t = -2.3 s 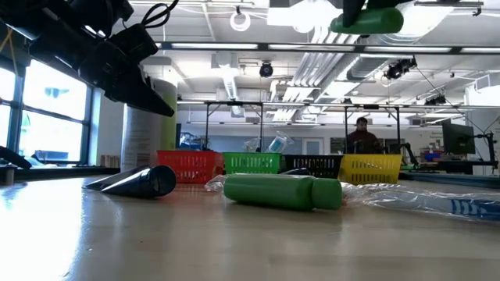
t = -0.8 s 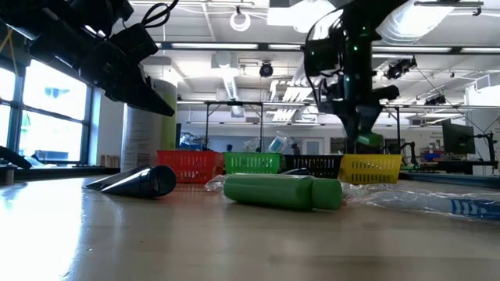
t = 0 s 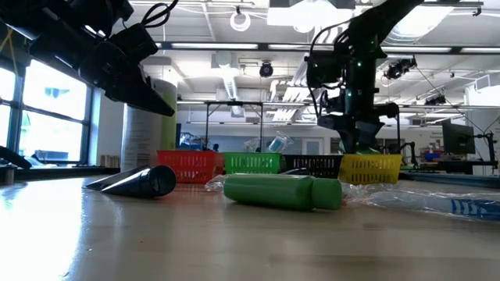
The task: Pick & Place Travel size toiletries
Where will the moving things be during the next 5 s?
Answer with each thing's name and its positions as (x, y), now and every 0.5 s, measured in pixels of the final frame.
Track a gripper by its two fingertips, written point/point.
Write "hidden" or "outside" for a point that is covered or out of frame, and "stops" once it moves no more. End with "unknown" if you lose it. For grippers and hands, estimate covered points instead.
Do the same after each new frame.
robot's right gripper: (353, 156)/(365, 153) (351, 156)/(367, 151) (342, 129)/(354, 127) (306, 89)/(314, 96) (290, 50)/(297, 61) (301, 30)/(306, 45) (299, 30)/(305, 46) (309, 13)/(319, 48) outside outside/(328, 25) (414, 122)/(429, 133)

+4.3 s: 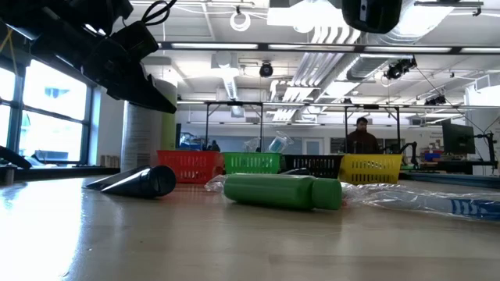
robot's right gripper: outside (392, 87)/(405, 104) (432, 150)/(447, 159) (437, 158)/(451, 166) (439, 158)/(454, 166) (448, 157)/(458, 166) (453, 156)/(465, 165) (427, 151)/(452, 167) (433, 149)/(453, 164) (473, 216)/(489, 218) (480, 225)/(492, 224)

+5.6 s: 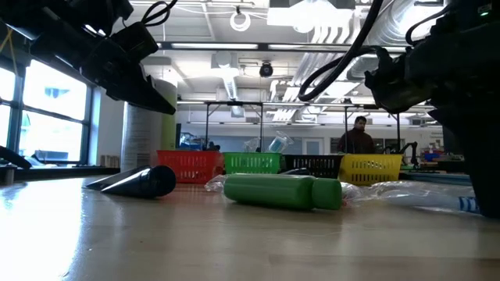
plastic-wrapped blue and white toothbrush: (448, 199) (456, 194) (411, 138) (320, 95) (266, 71) (257, 78) (260, 97) (262, 112) (262, 126) (260, 146) (260, 146)
robot's left gripper: (173, 112)/(171, 110) (173, 112)/(171, 110) (173, 112)/(171, 110) (173, 111)/(171, 110) (174, 111)/(172, 111) (179, 105)/(176, 106) stops
robot's right gripper: outside outside (430, 162)/(431, 165) (295, 77)/(296, 79) (263, 72)/(265, 74) (251, 71)/(252, 72) (260, 98)/(262, 99) (257, 109)/(259, 110) (254, 114)/(260, 120) (248, 109)/(259, 119) (250, 96)/(254, 100)

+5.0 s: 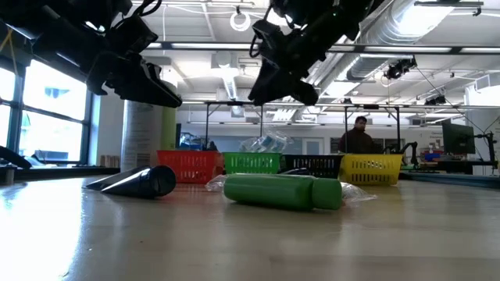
robot's left gripper: (180, 103)/(177, 104) (180, 104)/(177, 105) (180, 104)/(177, 105) (179, 104)/(176, 106) (179, 104)/(177, 106) (180, 104)/(177, 105) (180, 104)/(178, 104) (188, 89)/(188, 86) (190, 85)/(190, 82) stops
robot's right gripper: (250, 96)/(254, 100) (279, 130)/(279, 130) (278, 156)/(278, 156) (267, 143)/(267, 143) (262, 106)/(262, 106) (266, 75)/(266, 75) (281, 94)/(281, 95) (274, 86)/(275, 87) (292, 107)/(295, 110) (298, 112)/(298, 118) (301, 160)/(302, 160)

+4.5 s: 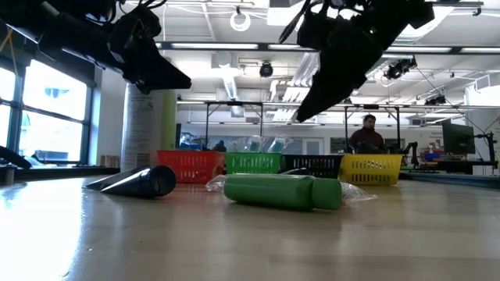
dark toiletry tube: (287, 176) (287, 176) (287, 176) (287, 176) (287, 176) (281, 162) (273, 144) (264, 100) (257, 68) (256, 62) (256, 62)
robot's left gripper: (190, 85)/(190, 82) (190, 86)/(190, 83) (189, 87)/(189, 84) (188, 89)/(188, 86) (188, 89)/(188, 86) (188, 89)/(188, 86) (189, 88)/(188, 86) (189, 87)/(188, 86) (184, 99)/(180, 101) (202, 91)/(198, 95) (208, 74)/(205, 78)
robot's right gripper: (298, 112)/(298, 118) (301, 160)/(302, 160) (300, 184)/(298, 181) (295, 188)/(293, 185) (295, 188)/(293, 186) (295, 188)/(294, 186) (292, 170)/(291, 170) (283, 104)/(285, 111) (273, 67)/(274, 80) (274, 61)/(274, 76) (275, 59)/(275, 75)

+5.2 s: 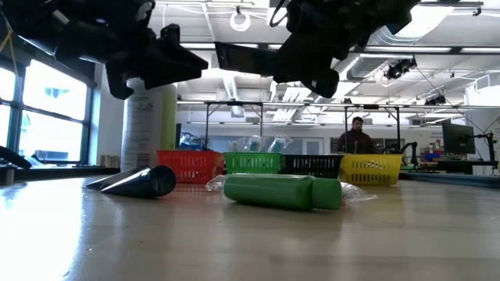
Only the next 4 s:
dark toiletry tube: (256, 62) (256, 62) (256, 62) (256, 62) (256, 62) (256, 62) (257, 65) (255, 73) (251, 82)
robot's left gripper: (208, 66)/(202, 74) (218, 63)/(209, 73) (236, 67)/(227, 75) (234, 57)/(222, 65) (232, 63)/(230, 65) (230, 64)/(230, 64) (230, 66)/(230, 66) (233, 73)/(233, 73) (232, 81)/(232, 81)
robot's right gripper: (274, 60)/(275, 75) (274, 60)/(274, 76) (274, 60)/(274, 76) (274, 61)/(275, 76) (274, 61)/(275, 76) (274, 60)/(275, 76) (273, 50)/(273, 80) (314, 6)/(308, 37) (341, 35)/(338, 42)

